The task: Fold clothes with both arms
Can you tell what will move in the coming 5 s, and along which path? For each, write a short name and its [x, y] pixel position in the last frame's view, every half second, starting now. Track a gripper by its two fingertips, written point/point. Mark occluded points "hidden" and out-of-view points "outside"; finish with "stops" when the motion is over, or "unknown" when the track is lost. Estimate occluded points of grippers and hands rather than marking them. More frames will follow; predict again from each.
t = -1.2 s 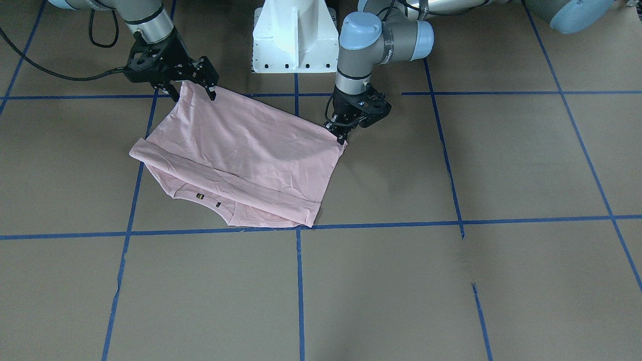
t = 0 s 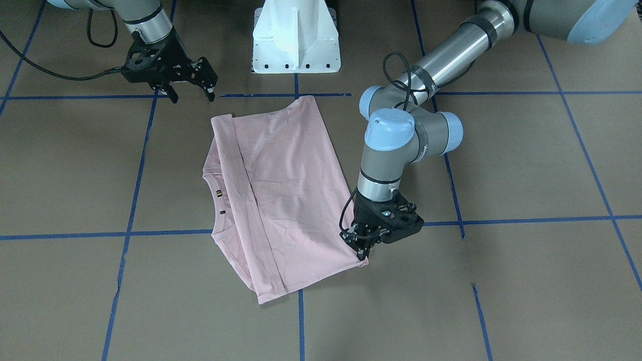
pink T-shirt: [281, 198] [285, 205] [289, 213] [293, 220] stops
robot's left gripper: [362, 257]/[361, 257] [354, 297]/[354, 297] [358, 300]/[350, 302] [380, 258]/[344, 262] [374, 171]/[344, 180] [352, 121]/[328, 134] [352, 117]/[329, 131] [353, 119]/[331, 133] [349, 123]/[334, 133] [344, 124]/[336, 130] [339, 126]/[338, 126]

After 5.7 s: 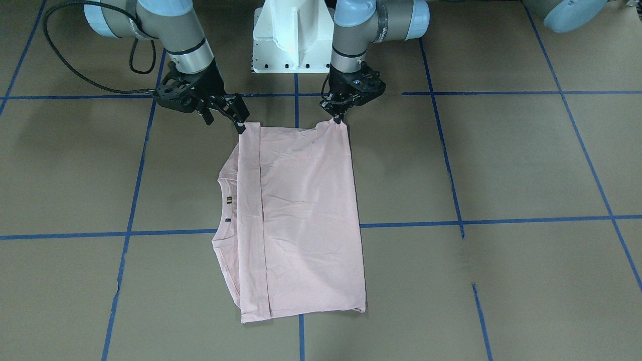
pink T-shirt: [293, 221] [293, 221] [293, 221] [293, 221] [293, 221] [293, 221] [293, 221] [296, 204] [299, 186] [302, 168] [304, 180]
robot's left gripper: [338, 123]/[337, 123] [337, 122]/[336, 123] [336, 119]/[335, 120] [336, 119]/[335, 119] [337, 119]/[336, 120] [337, 120]/[336, 120] [336, 119]/[335, 120] [336, 115]/[336, 116] [332, 85]/[331, 85] [332, 65]/[331, 66] [342, 103]/[340, 104]
robot's right gripper: [242, 131]/[212, 124] [257, 141]/[229, 130] [257, 144]/[230, 132] [259, 143]/[232, 132] [256, 143]/[237, 136] [254, 141]/[249, 139] [254, 141]/[252, 141] [254, 134]/[252, 133] [250, 118]/[248, 117] [255, 96]/[254, 96] [264, 135]/[262, 134]

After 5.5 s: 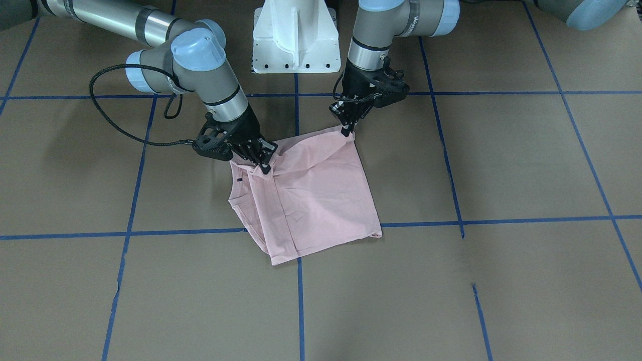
pink T-shirt: [306, 195] [307, 200] [308, 204] [309, 209] stops
robot's left gripper: [346, 136]/[345, 136] [376, 216]/[371, 218] [415, 246]/[386, 257] [456, 248]/[420, 254] [611, 240]/[564, 239] outside outside outside outside outside outside
robot's right gripper: [268, 172]/[266, 172] [288, 235]/[285, 234] [273, 293]/[247, 280] [200, 320]/[160, 303] outside outside outside outside outside outside outside

